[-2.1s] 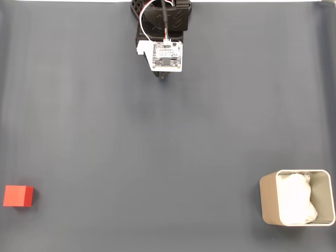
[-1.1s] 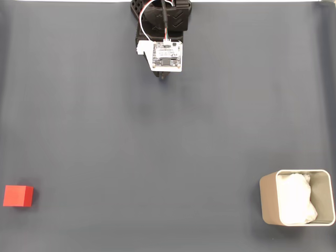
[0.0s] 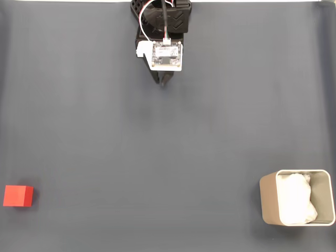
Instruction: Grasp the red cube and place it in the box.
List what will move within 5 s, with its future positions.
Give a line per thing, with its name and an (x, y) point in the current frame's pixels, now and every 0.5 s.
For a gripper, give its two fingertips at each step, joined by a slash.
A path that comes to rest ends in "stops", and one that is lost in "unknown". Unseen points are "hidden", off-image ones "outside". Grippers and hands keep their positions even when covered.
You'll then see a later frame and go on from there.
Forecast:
black robot gripper: (158, 83)/(162, 86) (158, 100)/(164, 101) (152, 113)/(159, 114) (121, 131)/(128, 134) (70, 141)/(76, 145) (31, 148)/(38, 155) (10, 160)/(26, 176) (3, 172)/(36, 200) (0, 179)/(43, 212) (0, 184)/(45, 218) (0, 187)/(48, 220)

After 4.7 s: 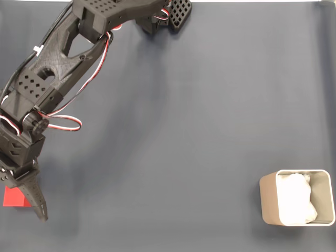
red cube: (18, 196) (18, 196) (18, 196) (19, 197) (20, 198) (21, 199) (22, 200) (21, 200) (22, 198) (85, 204) (177, 204)
black robot gripper: (0, 186)/(45, 220) (1, 189)/(50, 220) (2, 190)/(53, 219) (5, 192)/(57, 221) (8, 193)/(58, 223) (9, 194)/(57, 223) (10, 195)/(50, 219) (9, 195)/(37, 210) (11, 192)/(37, 207) (70, 199)/(102, 207) (160, 204)/(194, 201)

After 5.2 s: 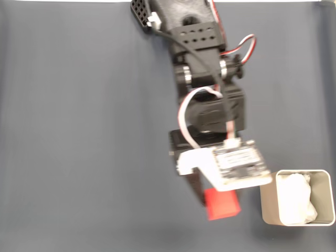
red cube: (222, 203) (287, 188) (315, 185) (317, 189) (314, 192) (313, 194) (312, 195) (296, 198) (290, 196) stops
black robot gripper: (205, 205)/(238, 196) (269, 195)/(300, 180) (298, 194)/(326, 176) (300, 197)/(328, 179) (298, 200)/(326, 183) (297, 201)/(324, 185) (295, 202)/(323, 186) (302, 205)/(331, 183) (303, 207)/(333, 183) (303, 207)/(333, 183) (295, 214)/(315, 202)

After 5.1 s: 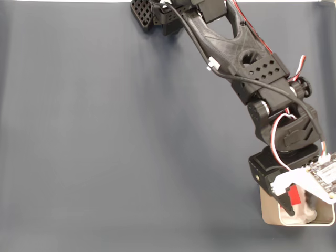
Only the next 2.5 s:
black robot gripper: (292, 215)/(311, 206) (200, 194)/(209, 194) (164, 140)/(171, 141) (162, 107)/(168, 107) (161, 90)/(166, 92) (160, 77)/(164, 79)

